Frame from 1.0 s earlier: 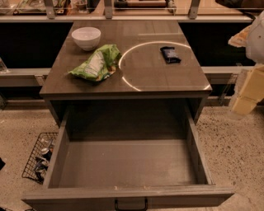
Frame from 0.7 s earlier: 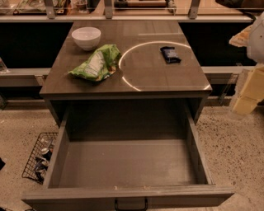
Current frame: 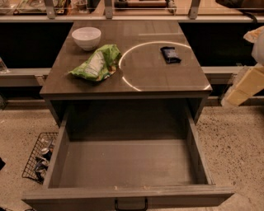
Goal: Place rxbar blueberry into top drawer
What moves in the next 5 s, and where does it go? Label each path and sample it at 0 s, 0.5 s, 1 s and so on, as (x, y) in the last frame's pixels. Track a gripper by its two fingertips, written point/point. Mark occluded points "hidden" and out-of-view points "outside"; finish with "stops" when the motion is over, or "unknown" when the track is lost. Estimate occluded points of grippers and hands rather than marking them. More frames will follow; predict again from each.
robot gripper: (225, 104)/(245, 37) (219, 84)/(255, 29) (207, 55)/(254, 12) (205, 48)/(254, 7) (196, 47)/(245, 10) (176, 46)/(220, 22) (165, 49)/(205, 31) (158, 54)/(195, 39) (153, 59)/(189, 45) (151, 59)/(185, 46) (155, 56)/(175, 47)

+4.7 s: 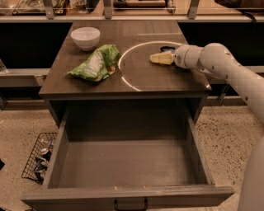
dark blue rxbar blueberry: (170, 55) (167, 54) (165, 54) (165, 54) (165, 54) (164, 35) (163, 16) (161, 3) (159, 13) (154, 32) (141, 54)
robot gripper: (151, 58)/(184, 46) (157, 55)/(170, 48) (159, 54)/(166, 49) (159, 54)/(166, 49) (159, 54)/(166, 49) (158, 36)/(165, 30) (158, 19)/(165, 12) (156, 6)/(163, 0) (155, 17)/(163, 8) (150, 36)/(158, 24) (137, 59)/(142, 44)

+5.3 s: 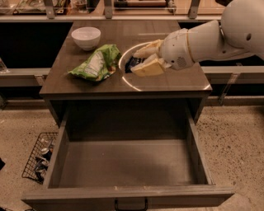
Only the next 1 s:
dark blue rxbar blueberry: (136, 65) (135, 71) (136, 89)
robot gripper: (132, 70)/(134, 55) (132, 76)/(134, 61) (132, 95)/(135, 80)

